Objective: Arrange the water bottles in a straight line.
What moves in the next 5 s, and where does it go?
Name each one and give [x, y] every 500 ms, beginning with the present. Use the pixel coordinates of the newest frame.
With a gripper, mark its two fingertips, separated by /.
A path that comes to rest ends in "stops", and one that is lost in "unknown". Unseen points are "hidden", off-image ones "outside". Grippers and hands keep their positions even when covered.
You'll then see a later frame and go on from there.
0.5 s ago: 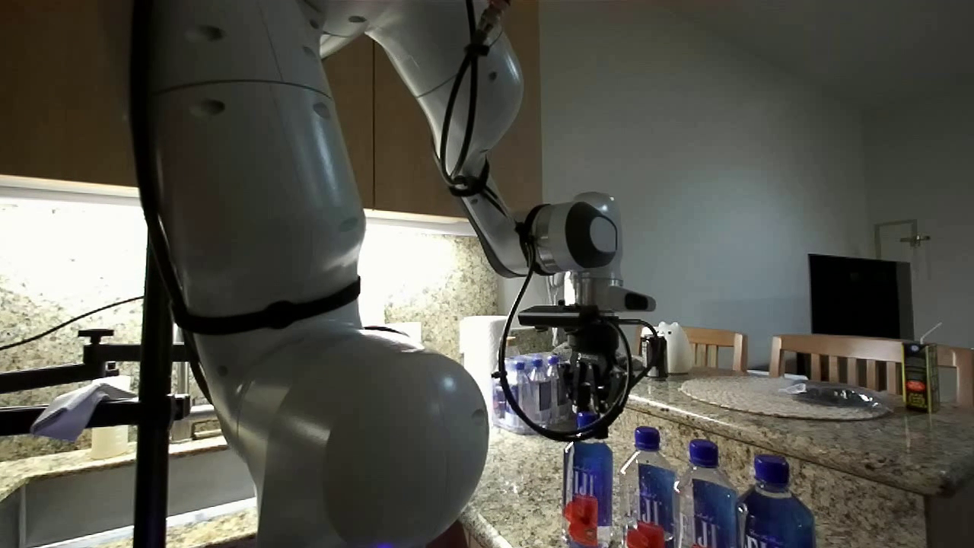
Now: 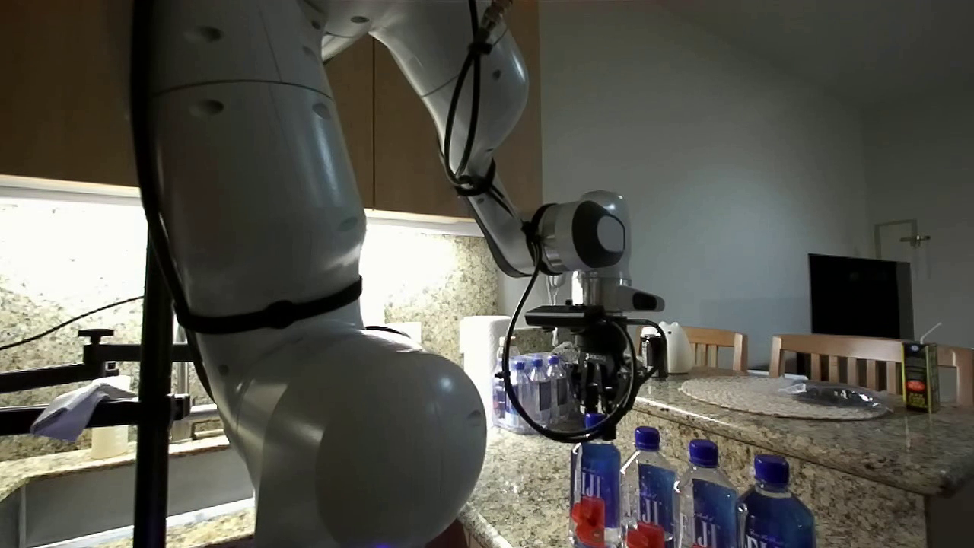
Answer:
gripper: [609, 439]/[593, 434] [612, 440]/[597, 434] [615, 440]/[599, 434] [616, 439]/[601, 433] [619, 439]/[601, 433] [630, 429]/[593, 417] [630, 422]/[588, 410] [628, 407]/[585, 396] [627, 382]/[583, 374] [628, 355]/[585, 350] [634, 350]/[592, 345]

